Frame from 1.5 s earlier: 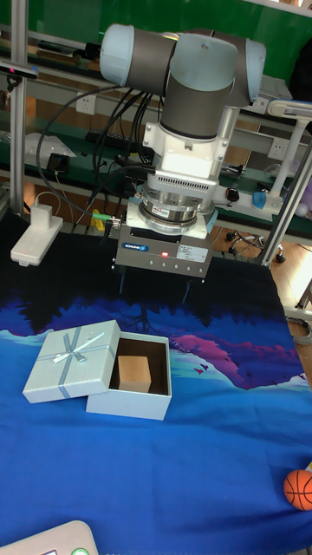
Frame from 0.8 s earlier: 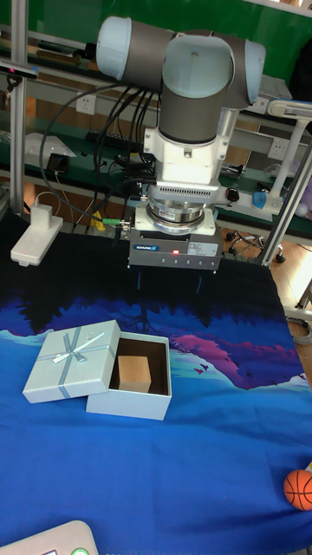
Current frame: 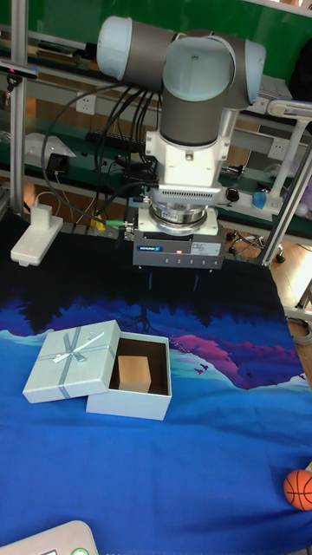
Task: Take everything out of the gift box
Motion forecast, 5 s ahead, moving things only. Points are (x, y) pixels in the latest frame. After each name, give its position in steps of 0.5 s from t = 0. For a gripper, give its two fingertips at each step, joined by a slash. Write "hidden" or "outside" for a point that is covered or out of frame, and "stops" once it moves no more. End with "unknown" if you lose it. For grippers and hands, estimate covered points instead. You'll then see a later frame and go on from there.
robot gripper: (150, 289)/(195, 291) (152, 294)/(180, 295) (155, 299)/(166, 300) (155, 303)/(159, 303) (156, 303)/(161, 304) (157, 302)/(162, 303) (157, 294)/(161, 295) (156, 290)/(160, 291) (154, 291)/(158, 291) stops

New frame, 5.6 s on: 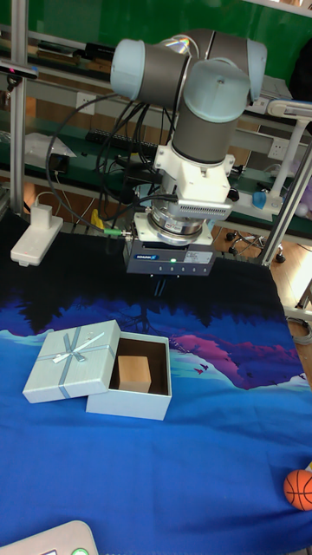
robot gripper: (155, 295)/(159, 295) (158, 294)/(163, 294) (163, 291)/(168, 291) (167, 291)/(171, 291) (167, 296)/(171, 296) (161, 308)/(167, 308) (145, 343)/(157, 340) (129, 367)/(157, 361) (117, 380)/(163, 371) (117, 384)/(164, 376) (119, 384)/(158, 378)

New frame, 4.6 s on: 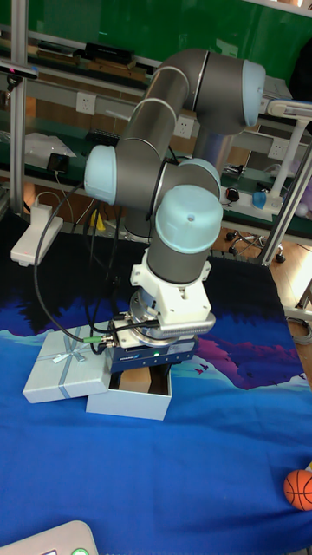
wooden block: (134, 377) (135, 377) (136, 378) (137, 376) (139, 368) (176, 341) (216, 322) (220, 349) (210, 362) (205, 368) (204, 368)
robot gripper: (117, 384)/(164, 376) (120, 385)/(157, 379) (120, 386)/(154, 382) (120, 387)/(154, 382) (122, 376)/(156, 371) (160, 346)/(194, 343) (199, 324)/(234, 324) (203, 351)/(238, 351) (194, 366)/(227, 367) (187, 374)/(227, 372) (174, 355)/(221, 353)

